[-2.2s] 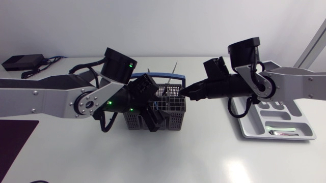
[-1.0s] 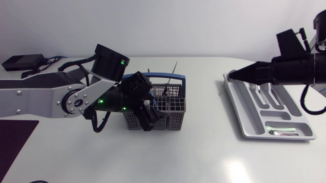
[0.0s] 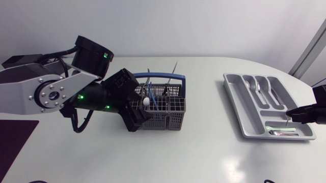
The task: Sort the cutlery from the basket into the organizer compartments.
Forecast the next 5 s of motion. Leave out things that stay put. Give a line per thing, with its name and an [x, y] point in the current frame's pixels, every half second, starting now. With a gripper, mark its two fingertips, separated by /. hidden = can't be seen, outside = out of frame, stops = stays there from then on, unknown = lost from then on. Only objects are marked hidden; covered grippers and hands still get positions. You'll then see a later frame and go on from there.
metal spoon: [288, 117] [289, 127] [283, 131] stops
robot's left gripper: [141, 102]/[152, 122] [139, 103]/[151, 123] [135, 99]/[146, 121] [131, 96]/[143, 115] [133, 96]/[145, 112] [138, 93]/[147, 104] [141, 101]/[148, 109] [143, 102]/[149, 109] [143, 102]/[150, 108] [146, 105]/[148, 107] [147, 106]/[148, 106]
robot's right gripper: [285, 114]/[285, 114] [289, 123]/[289, 123] [277, 133]/[282, 132] [273, 128]/[288, 123] [248, 120]/[265, 111] [227, 114]/[243, 102] [225, 113]/[242, 101] [225, 113]/[242, 101] [225, 111]/[242, 100] [219, 113]/[235, 100] [195, 121]/[209, 105]

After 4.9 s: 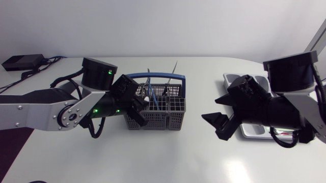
white plastic spoon: [149, 106] [144, 101] [143, 101] [156, 118] [164, 126] [168, 128] [173, 131] [191, 127] [231, 123] [271, 119] [287, 122]
robot's left gripper: [147, 106]/[148, 107] [145, 103]/[145, 103] [139, 103]/[140, 104] [149, 118]/[149, 119] [165, 132]/[165, 132] [170, 129]/[170, 130] [170, 130]/[170, 131] [163, 107]/[165, 129] [143, 89]/[153, 110] [144, 89]/[155, 111] [146, 91]/[157, 113]
robot's right gripper: [201, 118]/[215, 103] [185, 122]/[198, 105] [173, 125]/[185, 105] [171, 132]/[181, 106] [172, 139]/[176, 119] [173, 137]/[174, 129] [172, 136]/[172, 135] [183, 137]/[183, 137] [237, 121]/[237, 121] [270, 122]/[270, 122] [286, 123]/[286, 123]

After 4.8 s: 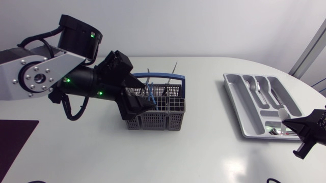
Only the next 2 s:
white plastic spoon: [283, 121] [293, 124] [285, 133] hidden hidden
robot's left gripper: [145, 90]/[155, 112] [148, 94]/[159, 116] [148, 95]/[159, 117] [148, 90]/[160, 112] [148, 88]/[157, 101]
robot's right gripper: [281, 123]/[281, 123] [292, 125]/[292, 125] [294, 132]/[295, 128] [283, 129]/[289, 116] [258, 126]/[266, 111]

